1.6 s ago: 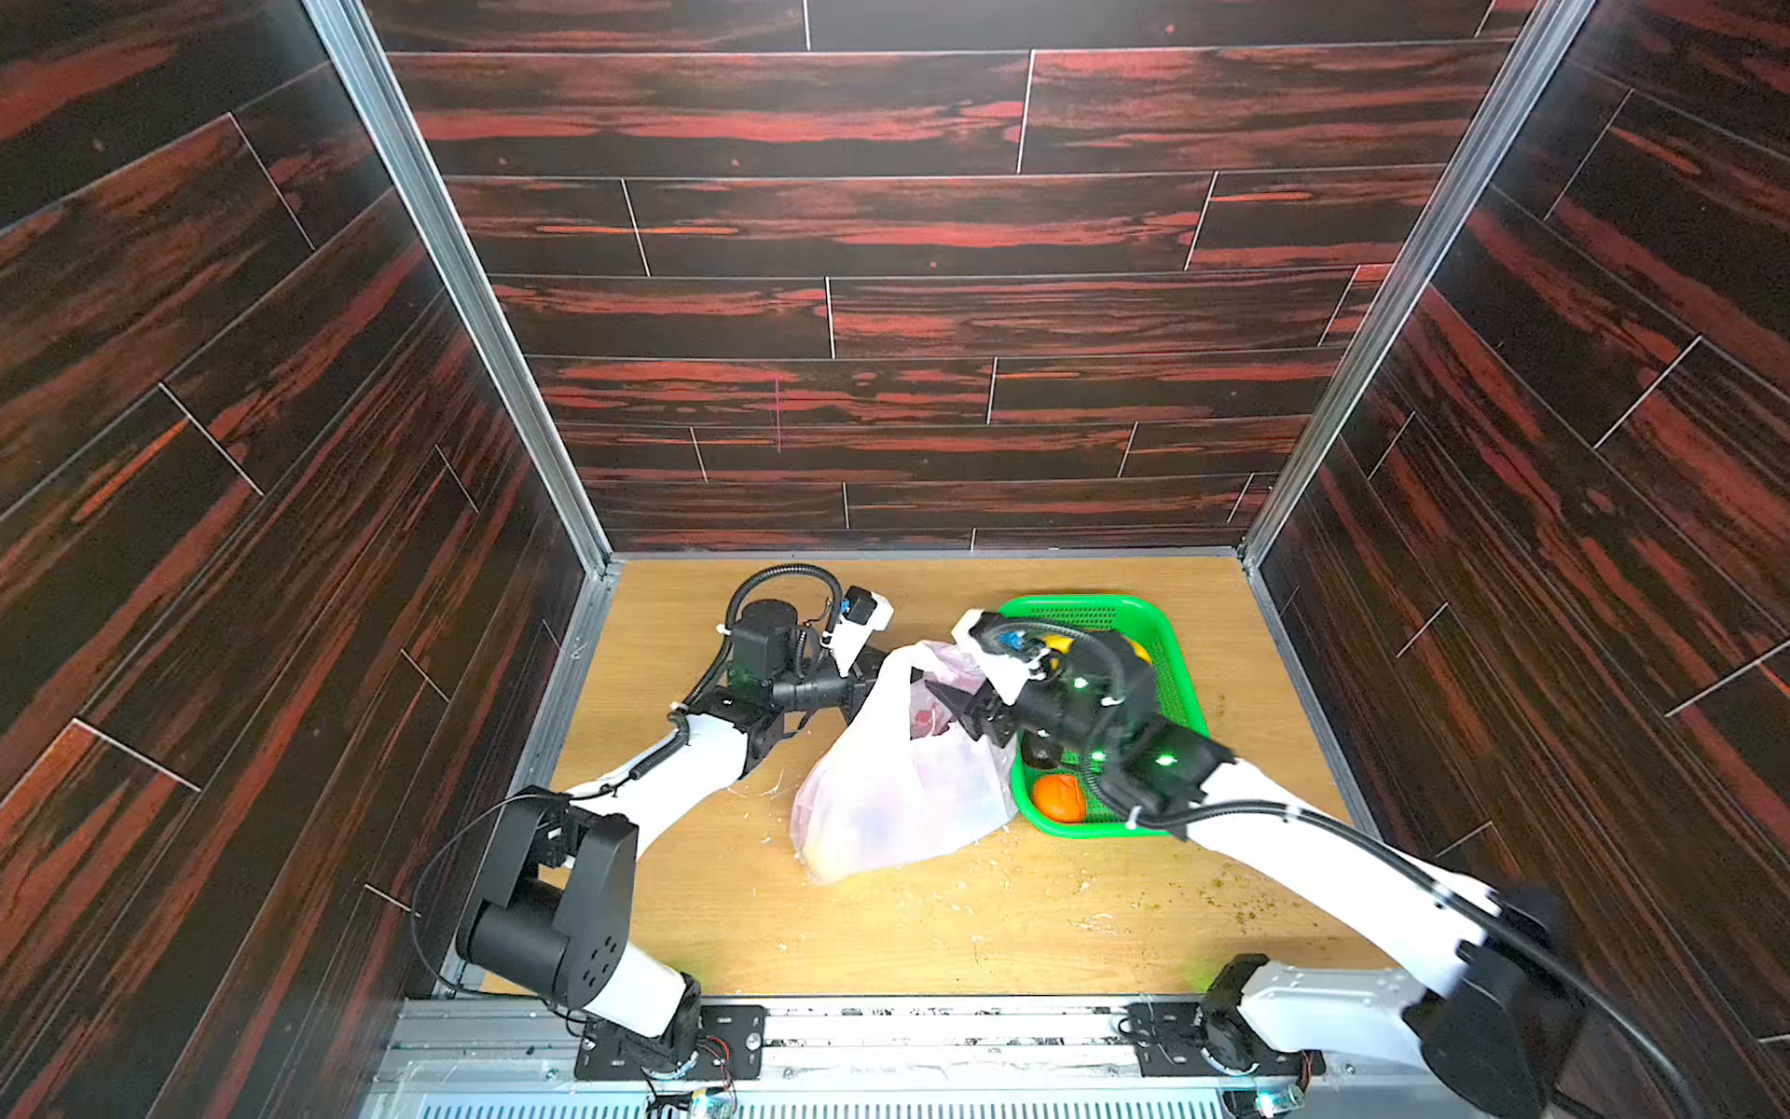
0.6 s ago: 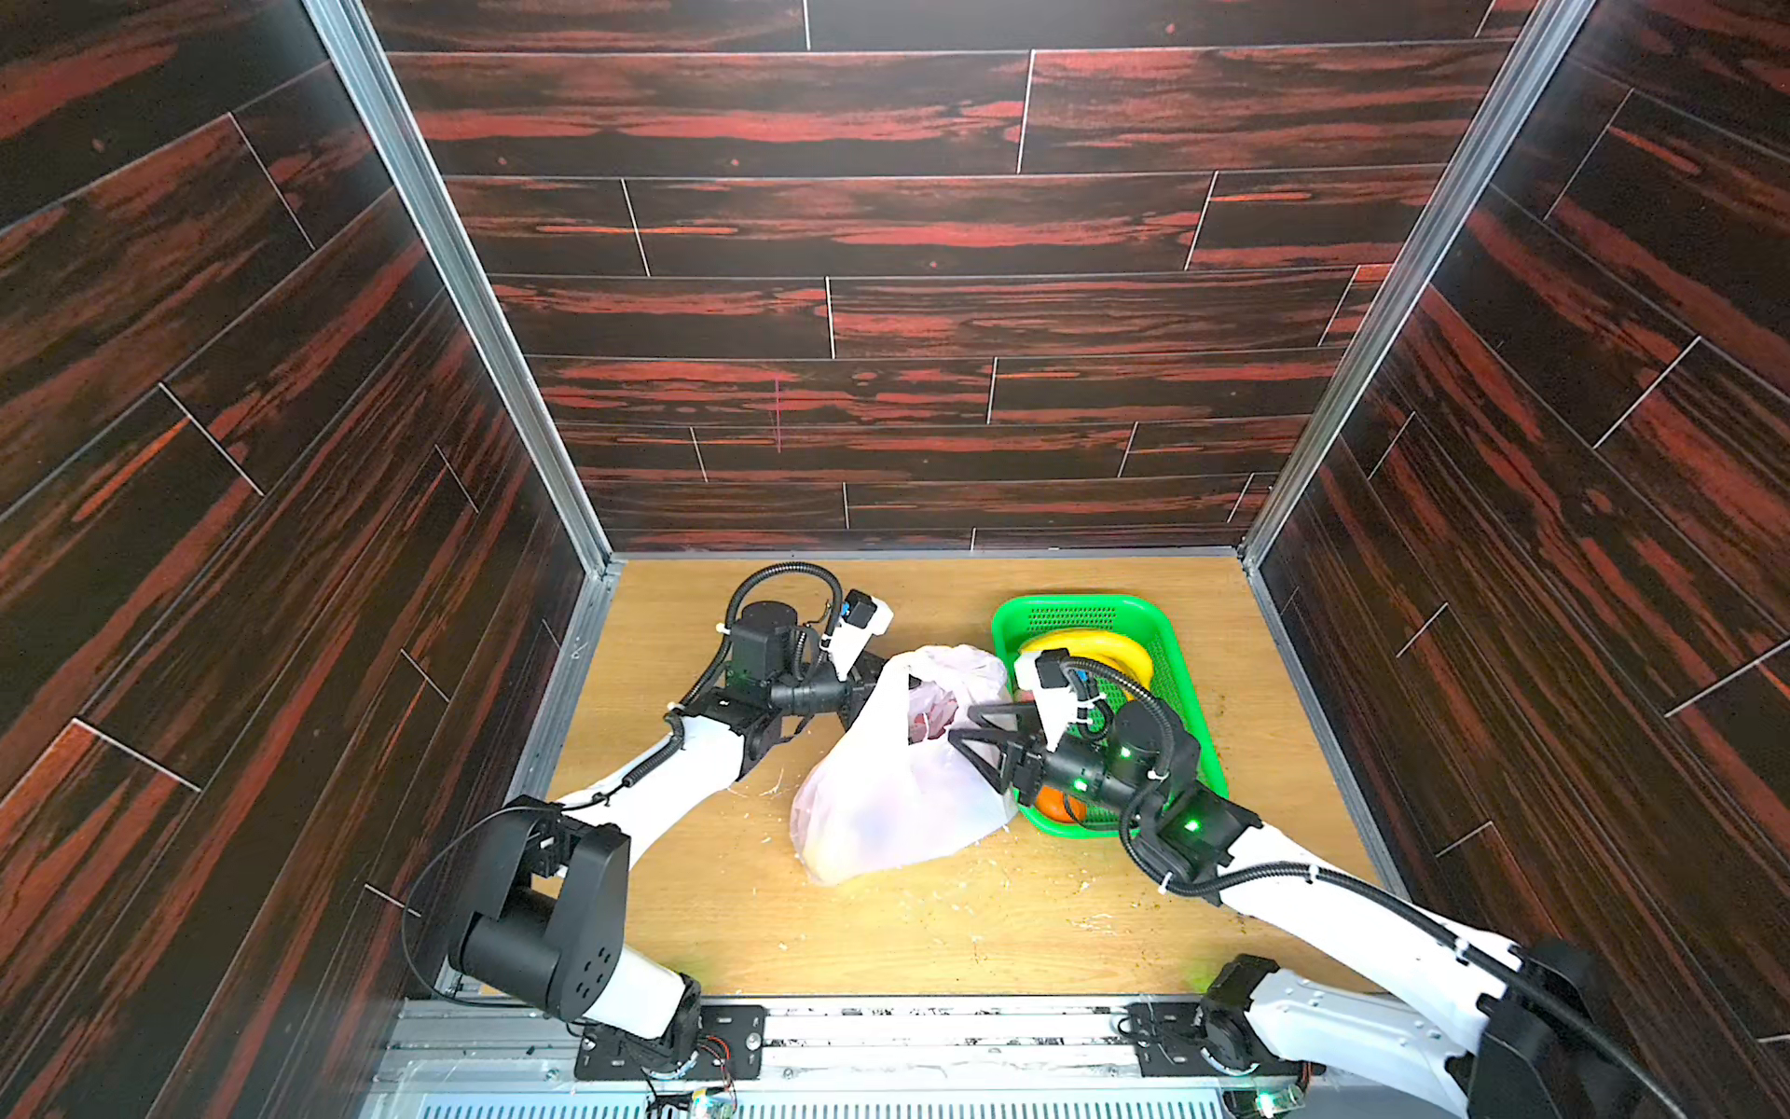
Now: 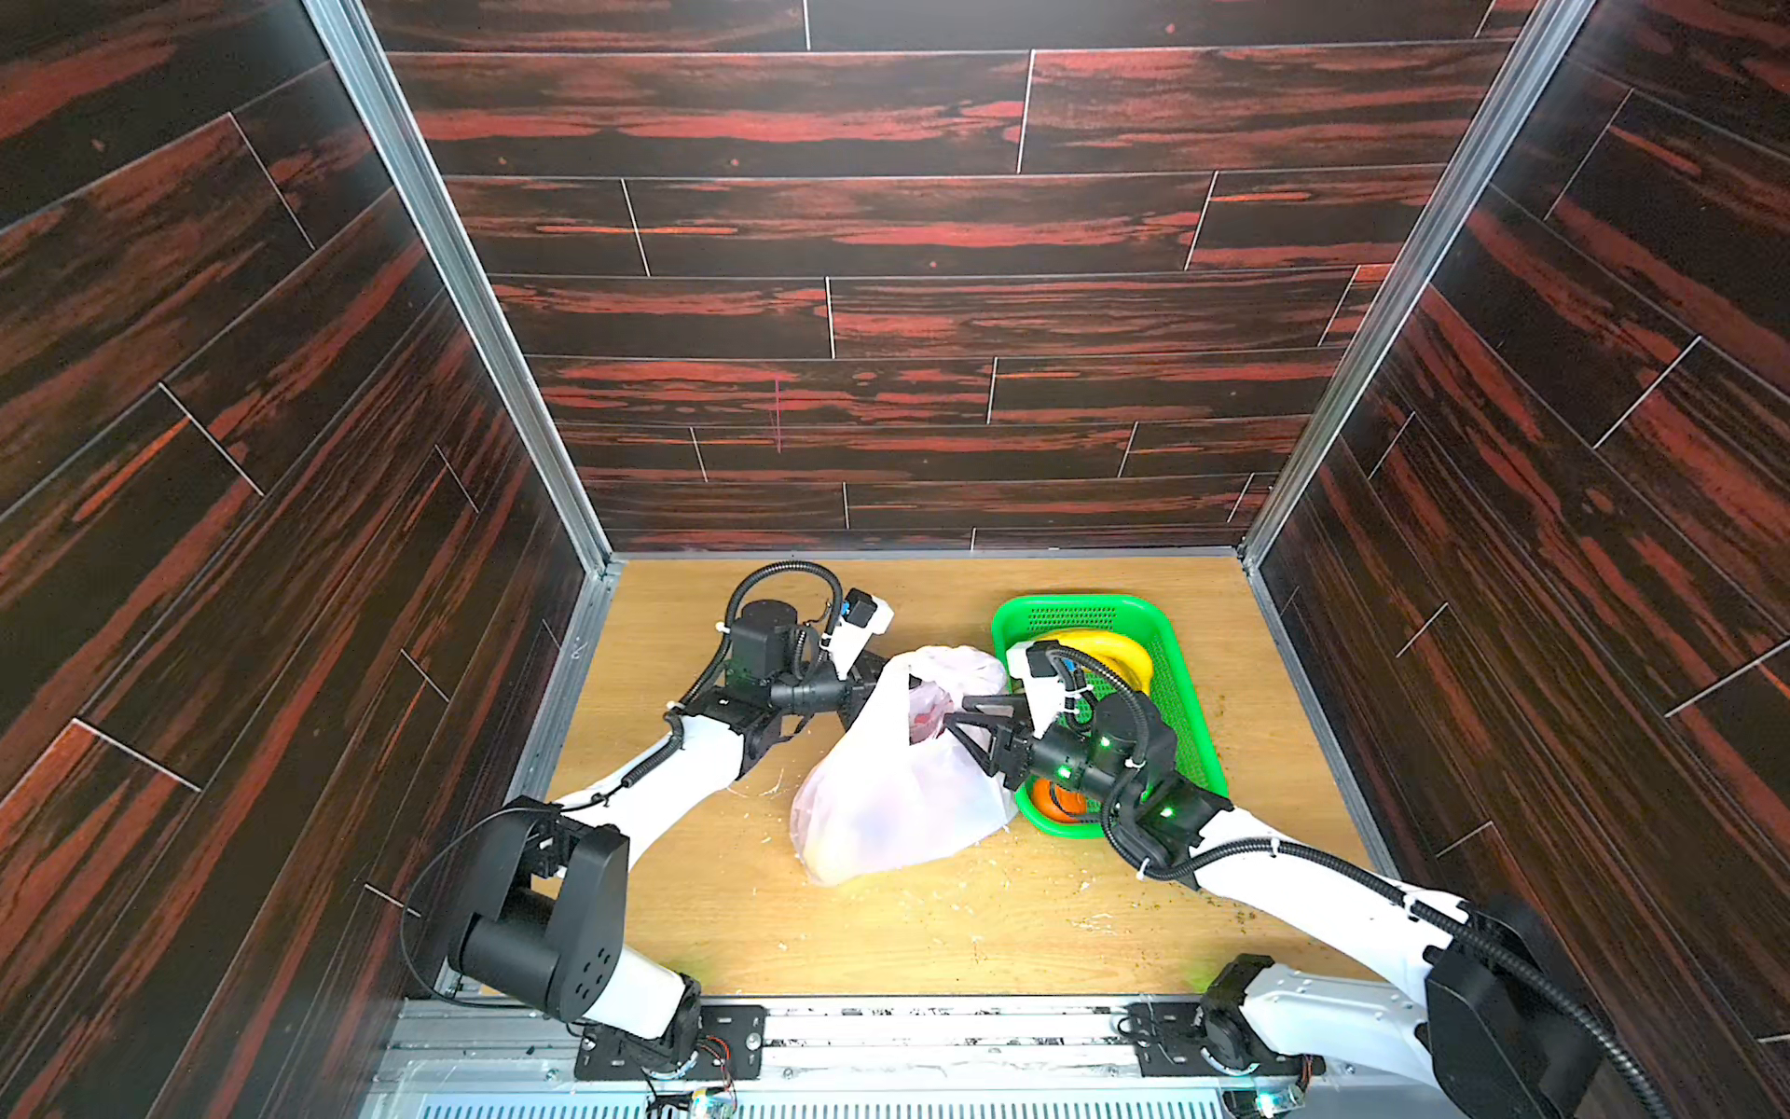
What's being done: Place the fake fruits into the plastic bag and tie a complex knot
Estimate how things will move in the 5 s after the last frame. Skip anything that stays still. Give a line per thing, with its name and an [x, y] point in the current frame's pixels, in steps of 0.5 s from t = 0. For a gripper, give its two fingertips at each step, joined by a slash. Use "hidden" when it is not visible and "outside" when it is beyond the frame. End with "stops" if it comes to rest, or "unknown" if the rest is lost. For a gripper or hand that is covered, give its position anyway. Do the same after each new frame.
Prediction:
robot's right gripper: [944, 718]/[961, 704] [938, 707]/[955, 693] [936, 696]/[952, 684] [934, 683]/[946, 674] [945, 680]/[946, 679] [979, 717]/[980, 717] [952, 718]/[963, 708] [942, 701]/[953, 690] [940, 698]/[953, 688] [936, 692]/[949, 681] [934, 679]/[948, 668]

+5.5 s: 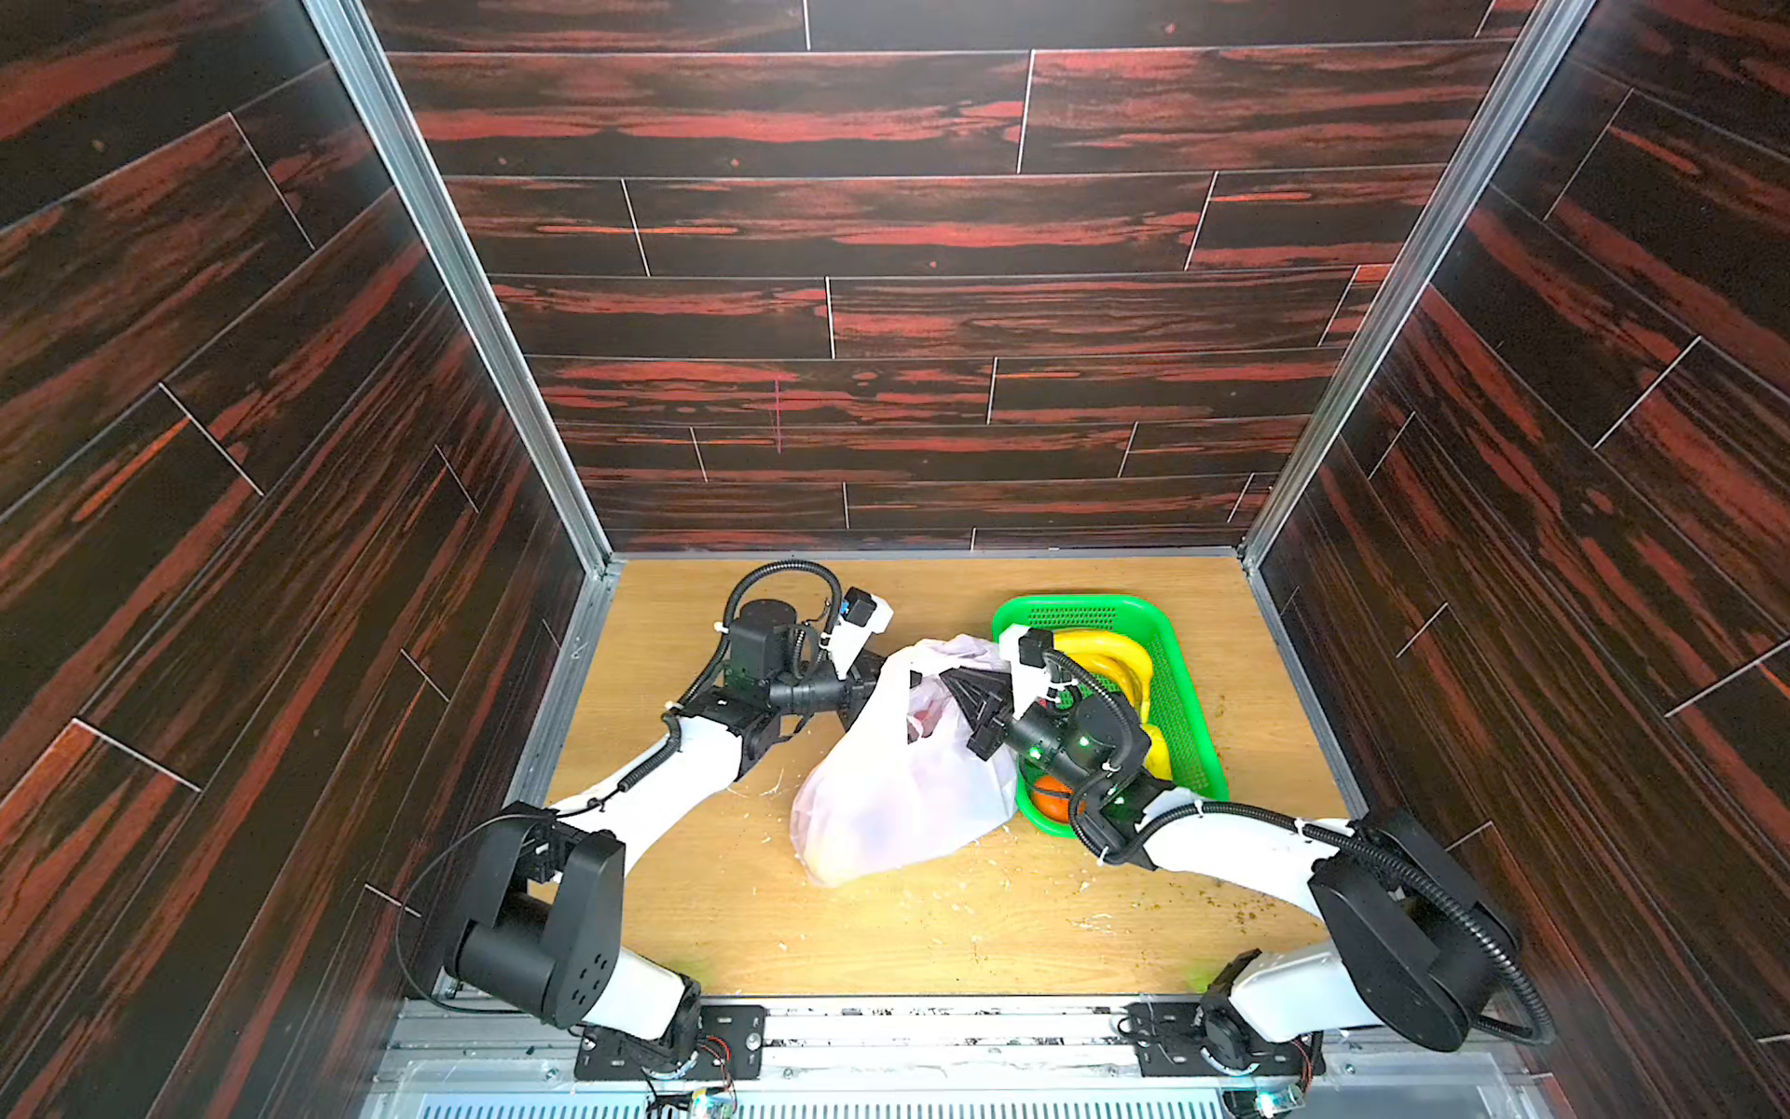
translucent pink plastic bag: [912, 772] [912, 772] [912, 778] [912, 783] [912, 784] [912, 787] [909, 791] [925, 823] stops
robot's left gripper: [920, 677]/[920, 677] [917, 673]/[917, 674] [911, 666]/[911, 666] [888, 670]/[888, 671] [853, 684]/[854, 684] [825, 705]/[825, 705] [817, 700]/[818, 701] [717, 673]/[762, 667] [617, 731]/[664, 700] [549, 759]/[615, 714] [574, 762]/[639, 729]
robot's right gripper: [941, 670]/[942, 670] [957, 691]/[957, 690] [986, 725]/[987, 725] [1011, 758]/[1011, 758] [1048, 752]/[1049, 752] [1073, 755]/[1075, 755] [1063, 753]/[1068, 753] [1133, 693]/[1194, 699] [1213, 696]/[1285, 724] [1185, 719]/[1253, 741] [1158, 698]/[1225, 704]

